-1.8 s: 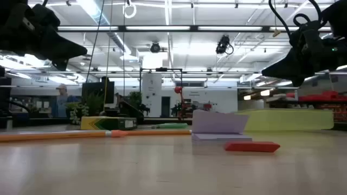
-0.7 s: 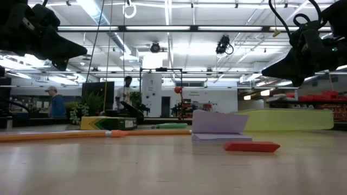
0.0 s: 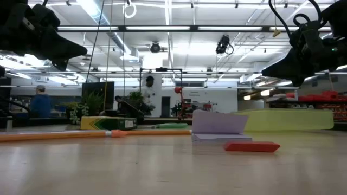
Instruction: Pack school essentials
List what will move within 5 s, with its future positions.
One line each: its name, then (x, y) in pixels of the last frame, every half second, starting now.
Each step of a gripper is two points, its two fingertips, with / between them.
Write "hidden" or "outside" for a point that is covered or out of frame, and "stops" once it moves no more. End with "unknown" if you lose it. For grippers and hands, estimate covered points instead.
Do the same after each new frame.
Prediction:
robot's right gripper: (262, 74)/(262, 74) (262, 74)/(262, 74) (262, 74)/(262, 74) (262, 72)/(261, 73) (264, 61)/(263, 62) (265, 68)/(265, 69) (255, 67)/(254, 68) (226, 73)/(226, 74) (201, 75)/(201, 79) (182, 87)/(183, 89) (165, 104)/(165, 106)

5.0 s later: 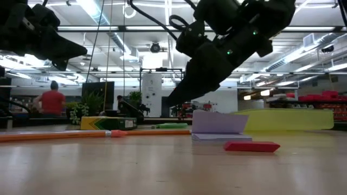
orange pencil: (151, 132) (151, 132) (151, 132) (151, 132) (157, 118) (162, 105) (173, 92) (204, 83) (230, 88) (250, 100) (260, 101)
robot's right gripper: (165, 104)/(165, 106) (153, 121)/(153, 122) (142, 133)/(143, 133) (142, 134)/(142, 134) (143, 137)/(144, 137) (151, 111)/(151, 111) (165, 88)/(164, 88) (198, 76)/(197, 77) (233, 84)/(232, 85) (248, 102)/(246, 102) (258, 96)/(257, 97)

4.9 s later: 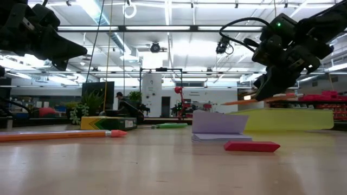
orange pencil: (259, 100) (265, 102) (270, 105) (272, 113) (271, 116) (268, 115) hidden hidden hidden hidden hidden
robot's right gripper: (256, 98)/(255, 99) (261, 100)/(260, 100) (264, 106)/(264, 106) (266, 117)/(266, 117) (264, 117)/(263, 117) (261, 114)/(259, 114) (262, 115)/(257, 113) (251, 102)/(247, 101) (231, 71)/(229, 73) (223, 50)/(221, 55) (214, 67)/(213, 72)

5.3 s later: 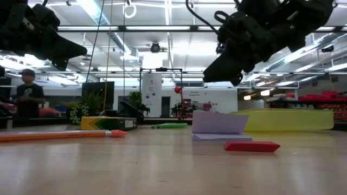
orange pencil with pink eraser cap: (59, 135) (59, 135) (59, 135) (59, 135) (58, 136) (58, 137) (58, 137) (60, 135) (65, 130) (82, 110) (122, 104)
robot's right gripper: (203, 75)/(202, 81) (158, 74)/(158, 80) (99, 90)/(102, 93) (78, 119)/(83, 118) (84, 125)/(87, 123) (93, 135)/(95, 132) (100, 140)/(101, 139) (103, 142)/(103, 142) (113, 133)/(113, 133) (128, 106)/(128, 106) (161, 98)/(161, 98)

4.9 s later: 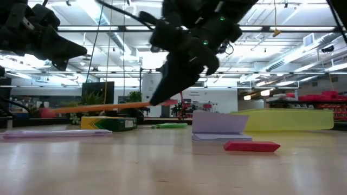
orange pencil with pink eraser cap: (111, 107) (164, 91) (210, 89) (243, 96) (261, 97) (282, 94) (285, 104) (293, 120) (293, 121) hidden hidden
robot's right gripper: (153, 101)/(153, 102) (196, 85)/(195, 85) (236, 78)/(235, 78) (265, 90)/(263, 91) (284, 85)/(281, 85) (306, 83)/(304, 83) (307, 94)/(304, 95) (307, 98)/(300, 98) (298, 103)/(290, 103) (299, 118)/(291, 116) (288, 113)/(282, 111)

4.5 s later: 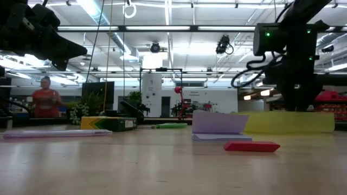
robot's right gripper: (299, 118)/(291, 116) (288, 113)/(282, 111) (276, 95)/(272, 94) (235, 70)/(235, 73) (225, 54)/(224, 58) (222, 61)/(222, 65) (205, 73)/(204, 77) (189, 87)/(189, 91) (150, 79)/(151, 83) (131, 91)/(132, 93) (120, 85)/(121, 87)

